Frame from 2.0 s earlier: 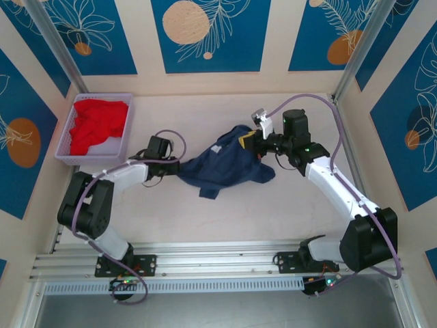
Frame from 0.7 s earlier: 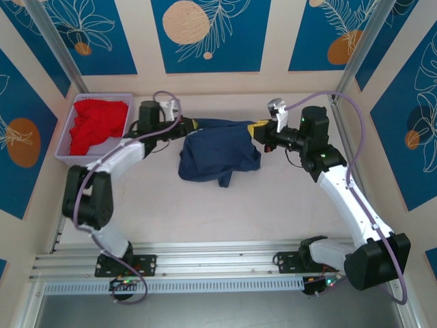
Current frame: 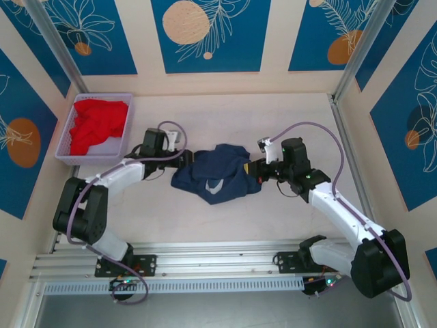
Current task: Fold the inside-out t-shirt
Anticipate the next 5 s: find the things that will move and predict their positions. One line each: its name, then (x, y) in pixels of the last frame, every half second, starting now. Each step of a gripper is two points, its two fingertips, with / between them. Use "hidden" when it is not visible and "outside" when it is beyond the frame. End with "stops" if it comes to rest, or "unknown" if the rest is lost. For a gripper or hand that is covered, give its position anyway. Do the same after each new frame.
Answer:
navy blue t-shirt: (218, 173) (218, 173) (234, 178) (257, 187) (247, 177) (224, 152) (222, 163) (219, 173) (217, 181) (213, 178) (210, 176)
robot's left gripper: (181, 157)/(192, 157) (217, 160)/(225, 165) (204, 135)/(204, 135) (218, 151)/(225, 157) (247, 173)/(248, 174) (204, 131)/(204, 131) (211, 182)/(213, 184) (225, 169)/(233, 180) (232, 163)/(232, 163) (232, 160)/(232, 160) (227, 154)/(227, 154)
robot's right gripper: (246, 166)/(246, 165) (247, 165)/(247, 165) (259, 151)/(259, 151) (261, 156)/(261, 156) (263, 155)/(263, 155) (261, 144)/(261, 144) (256, 165)/(256, 165) (256, 168)/(256, 168) (263, 169)/(270, 168) (230, 184)/(238, 179) (224, 182)/(230, 179)

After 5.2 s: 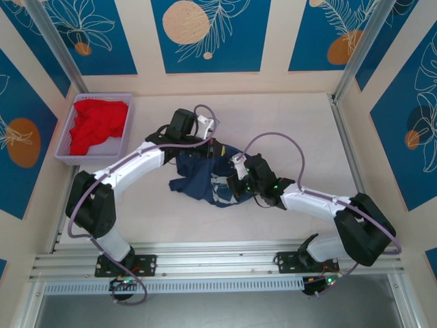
navy blue t-shirt: (209, 175) (225, 169) (219, 185) (220, 186) (221, 187) (217, 184) (214, 181) (210, 178) (212, 180) (214, 182) (215, 184)
robot's left gripper: (224, 151)/(224, 151) (197, 138)/(197, 138) (176, 160)/(182, 159) (203, 158)/(215, 167) (215, 173)/(223, 182) (227, 170)/(227, 170) (212, 140)/(212, 140) (211, 143)/(211, 143) (204, 139)/(207, 140) (193, 153)/(204, 159) (201, 151)/(214, 154)
robot's right gripper: (229, 179)/(229, 178) (241, 147)/(241, 147) (256, 173)/(256, 173) (256, 175)/(257, 175) (257, 173)/(257, 172) (258, 166)/(259, 166) (259, 136)/(260, 136) (224, 160)/(235, 151) (219, 155)/(219, 155) (233, 153)/(233, 153) (236, 161)/(236, 161)

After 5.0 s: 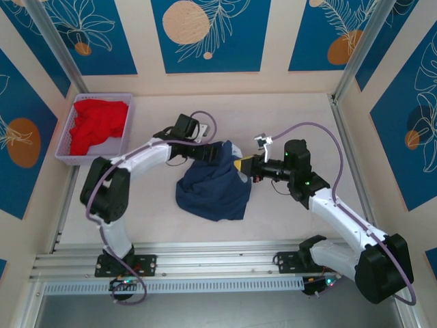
navy blue t-shirt: (215, 184) (211, 160) (208, 142) (207, 153) (207, 164) (206, 168) (210, 165) (216, 162) (221, 160) stops
robot's left gripper: (200, 152)/(213, 154) (196, 120)/(196, 120) (175, 114)/(175, 114) (184, 138)/(184, 138) (186, 138)/(186, 138) (186, 137)/(186, 137) (183, 135)/(183, 135) (190, 149)/(202, 154) (216, 164)/(216, 164) (197, 157)/(197, 158) (176, 148)/(190, 152)
robot's right gripper: (236, 161)/(236, 161) (259, 150)/(259, 150) (264, 151)/(264, 151) (263, 167)/(272, 168) (229, 168)/(245, 157) (225, 166)/(225, 166) (232, 142)/(232, 141) (230, 140)/(230, 140) (237, 133)/(237, 133) (241, 130)/(242, 130) (222, 135)/(222, 135)

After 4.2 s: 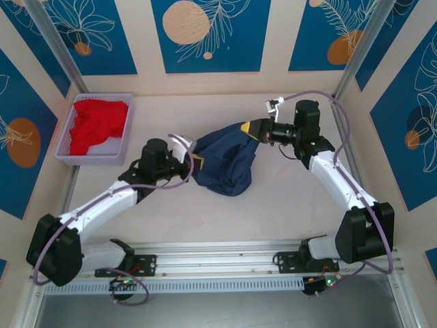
navy blue t-shirt: (225, 159) (224, 161) (223, 164) (222, 164) (221, 164) (218, 167) (215, 166) (212, 163) (209, 163) (206, 172) (208, 172)
robot's left gripper: (203, 160)/(203, 160) (184, 146)/(187, 147) (186, 153)/(201, 161) (200, 151)/(213, 159) (205, 150)/(205, 150) (186, 139)/(186, 139) (187, 140)/(187, 140) (169, 123)/(169, 123) (163, 138)/(163, 138) (169, 159)/(181, 160) (204, 166)/(213, 169)
robot's right gripper: (243, 127)/(243, 127) (233, 132)/(233, 132) (218, 136)/(218, 136) (218, 134)/(218, 134) (224, 130)/(224, 130) (232, 137)/(240, 138) (219, 180)/(228, 180) (251, 158)/(251, 158) (242, 167)/(242, 167) (232, 165)/(232, 165) (232, 164)/(232, 164)

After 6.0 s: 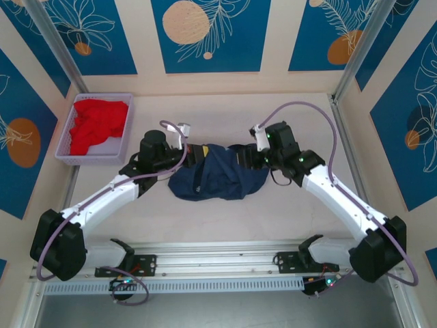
navy blue t-shirt: (218, 173) (216, 172) (221, 143) (244, 123) (239, 130) (224, 165) (226, 169) stops
robot's left gripper: (206, 149)/(206, 149) (202, 147)/(202, 147) (183, 108)/(183, 108) (193, 78)/(193, 78) (182, 107)/(182, 107) (182, 137)/(182, 137) (188, 151)/(200, 154) (220, 158)/(228, 165) (228, 158)/(228, 158) (225, 152)/(225, 153) (223, 152)/(223, 152)
robot's right gripper: (240, 156)/(251, 153) (244, 178)/(253, 176) (266, 122)/(266, 122) (281, 81)/(282, 81) (263, 120)/(263, 120) (258, 154)/(258, 154) (256, 160)/(257, 159) (255, 158)/(256, 158) (257, 154)/(263, 153) (241, 167)/(249, 165) (238, 172)/(242, 172)

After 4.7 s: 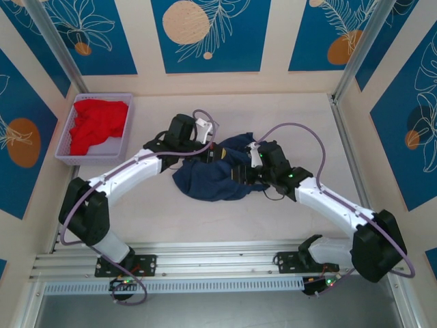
robot's left gripper: (224, 153)/(225, 153) (216, 149)/(216, 149) (198, 152)/(205, 153) (206, 167)/(220, 171) (227, 172)/(227, 172) (217, 169)/(217, 169) (216, 175)/(216, 175) (205, 183)/(206, 183) (196, 176)/(204, 182) (216, 164)/(224, 173) (224, 171)/(224, 171)
robot's right gripper: (234, 172)/(242, 171) (243, 169)/(244, 169) (239, 176)/(239, 176) (237, 175)/(238, 174) (239, 175)/(239, 175) (244, 177)/(251, 175) (226, 170)/(236, 165) (234, 156)/(234, 156) (227, 161)/(227, 160) (228, 164)/(228, 164) (239, 160)/(242, 159)

